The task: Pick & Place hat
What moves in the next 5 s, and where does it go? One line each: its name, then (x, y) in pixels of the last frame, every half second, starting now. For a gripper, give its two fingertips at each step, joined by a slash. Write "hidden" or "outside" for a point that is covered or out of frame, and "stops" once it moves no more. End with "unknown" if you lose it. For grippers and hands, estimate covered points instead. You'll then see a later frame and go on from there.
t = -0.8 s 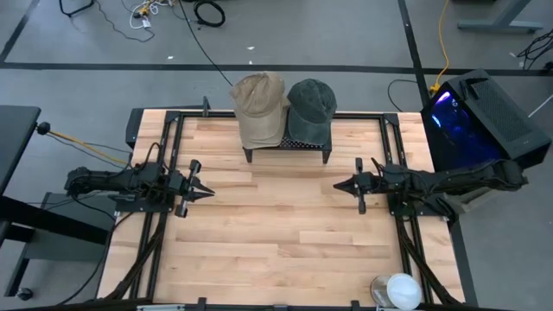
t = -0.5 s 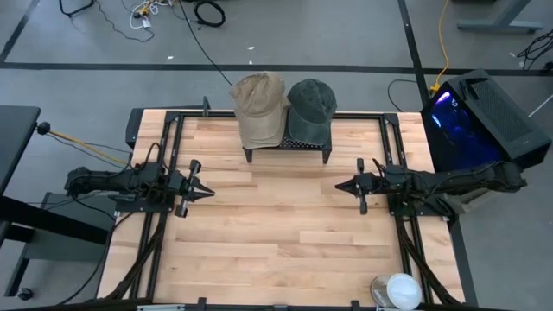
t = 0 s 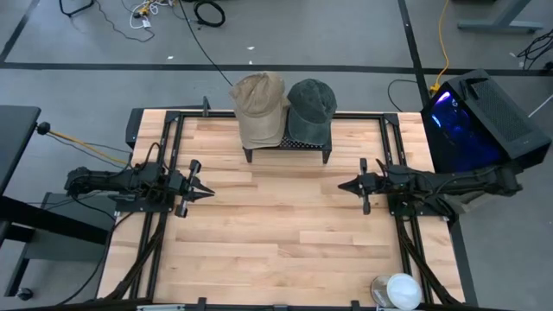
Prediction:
robot's right gripper: (338, 187)/(338, 187) (341, 183)/(341, 183) (343, 181)/(343, 181) stops

